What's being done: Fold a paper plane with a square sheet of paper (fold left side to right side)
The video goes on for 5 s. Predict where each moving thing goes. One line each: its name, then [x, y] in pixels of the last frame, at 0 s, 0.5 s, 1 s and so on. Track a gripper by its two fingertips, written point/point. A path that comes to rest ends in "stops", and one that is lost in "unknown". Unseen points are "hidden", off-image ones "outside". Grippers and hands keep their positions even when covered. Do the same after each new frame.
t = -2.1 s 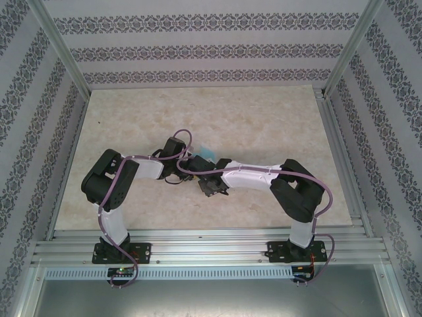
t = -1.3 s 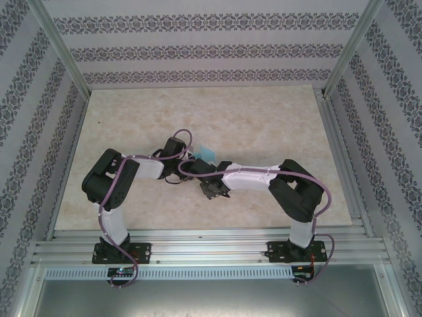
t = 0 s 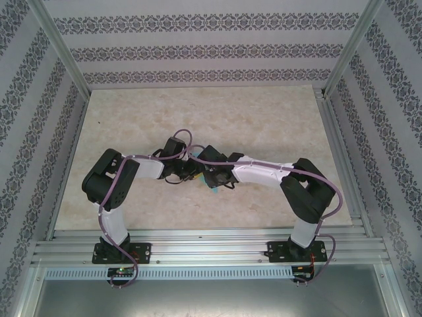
robot's right gripper: [211, 181]/[216, 180] [209, 181]/[209, 181] [209, 182]/[210, 182] [209, 180]/[211, 180] [208, 176]/[211, 176] stops

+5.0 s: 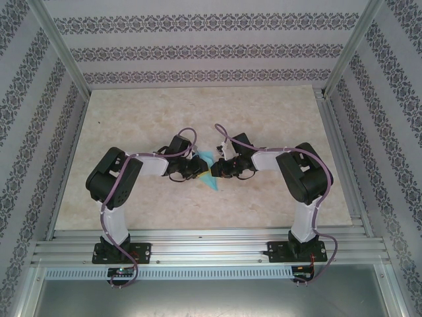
robot's right gripper: [210, 175]/[212, 175] [210, 171]/[214, 172] [211, 167]/[213, 168] [212, 167]/[212, 167] [214, 169]/[214, 169] [213, 160]/[217, 161] [208, 181]/[211, 181] [209, 183]/[212, 184] [210, 184]/[213, 185] stops

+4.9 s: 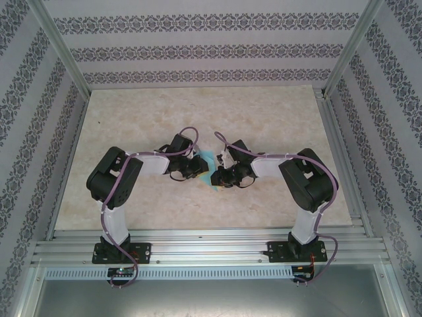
robot's left gripper: [205, 172]/[208, 171] [205, 173]/[207, 172] [211, 175]/[212, 174] [211, 173]/[213, 172] [210, 164]/[211, 163] [204, 153]/[206, 152] [193, 139]/[195, 137] [206, 147]/[208, 146] [215, 162]/[216, 161] stops

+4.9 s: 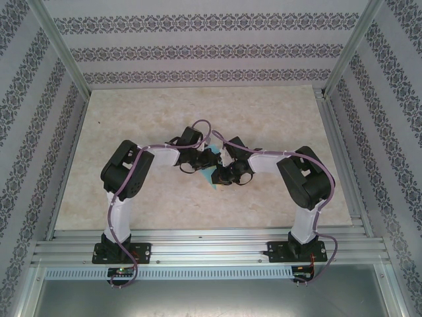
light blue folded paper: [210, 165] [208, 162] [208, 160] [208, 160] [208, 160] [208, 160] stops
robot's left gripper: [215, 164]/[217, 164] [210, 159]/[212, 158] [209, 157]/[210, 156] [209, 157]/[210, 156] [209, 157]/[210, 156] [208, 156]/[210, 155] [208, 156]/[210, 155] [208, 156]/[210, 155] [207, 153]/[212, 151] [192, 135]/[199, 132] [194, 151]/[198, 149]
robot's right gripper: [212, 184]/[213, 185] [217, 184]/[218, 184] [210, 176]/[211, 176] [210, 180]/[212, 180] [212, 181]/[214, 181] [217, 187]/[219, 187] [208, 172]/[210, 173] [212, 176]/[214, 176] [221, 173]/[227, 175] [213, 156]/[220, 158] [209, 153]/[213, 154]

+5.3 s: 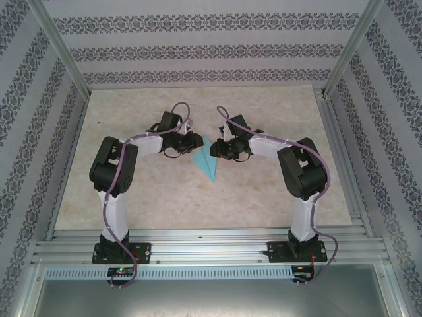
light blue folded paper: [206, 158] [205, 158] [205, 158] [205, 158] [204, 159] [204, 159] [204, 158] [204, 156] [205, 151] [203, 144] [192, 130]
robot's left gripper: [201, 147]/[204, 145] [206, 146]/[209, 144] [205, 147]/[208, 146] [205, 148]/[207, 147] [205, 149]/[207, 147] [198, 142]/[204, 139] [169, 143]/[182, 137] [166, 166]/[180, 156] [167, 166]/[182, 157] [169, 149]/[180, 142] [172, 124]/[177, 122]
robot's right gripper: [211, 155]/[214, 156] [210, 154]/[213, 155] [201, 159]/[204, 160] [205, 166]/[207, 167] [207, 181]/[209, 181] [216, 175]/[223, 176] [223, 161]/[234, 163] [215, 155]/[225, 159] [206, 153]/[208, 154] [207, 132]/[207, 132] [202, 123]/[202, 123]

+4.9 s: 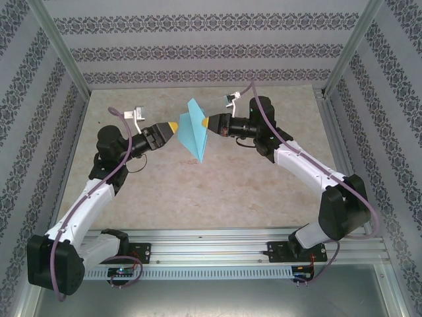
light blue folded paper: [193, 131] [187, 130] [184, 130] [187, 127] [189, 123] [189, 125] [207, 139] [215, 154] [216, 163] stops
robot's left gripper: [171, 129]/[177, 126] [180, 122]/[183, 119] [184, 119]/[185, 118] [186, 118]/[186, 118] [187, 113]/[187, 113] [188, 115]/[188, 114] [148, 114]/[163, 110] [129, 135]/[150, 129] [143, 144]/[162, 140] [193, 162]/[206, 157] [209, 158]/[213, 156]
robot's right gripper: [202, 124]/[202, 124] [195, 125]/[195, 125] [193, 124]/[193, 124] [212, 127]/[217, 127] [193, 144]/[199, 144] [195, 143]/[195, 143] [213, 151]/[213, 151] [224, 170]/[224, 170] [206, 181]/[217, 174] [243, 162]/[258, 163] [251, 162]/[263, 166]

